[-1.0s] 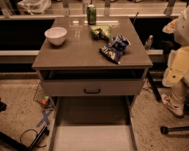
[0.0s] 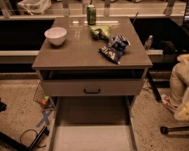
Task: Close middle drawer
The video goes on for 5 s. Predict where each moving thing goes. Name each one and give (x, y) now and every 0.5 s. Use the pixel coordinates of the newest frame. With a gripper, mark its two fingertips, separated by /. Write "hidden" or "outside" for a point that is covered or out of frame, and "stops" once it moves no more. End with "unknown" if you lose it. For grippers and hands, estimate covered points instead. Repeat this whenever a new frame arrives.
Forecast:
grey drawer with black handle: (93, 127) (93, 127) (93, 127) (93, 127) (93, 127) (93, 127) (93, 127) (93, 127) (93, 127) (93, 125) (93, 119)
robot gripper with yellow fingers: (178, 58)/(175, 117) (184, 90)/(181, 144) (183, 101)/(183, 150) (177, 105)/(181, 150) (164, 119)/(173, 150) (154, 137)/(162, 150) outside outside outside outside outside

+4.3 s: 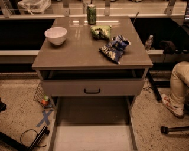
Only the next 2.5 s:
grey drawer with black handle: (93, 127) (93, 121) (93, 114) (93, 107) (93, 102) (93, 98)
robot gripper with yellow fingers: outside outside outside (118, 140)/(118, 143) (114, 125)/(114, 128) (113, 119)/(114, 121)

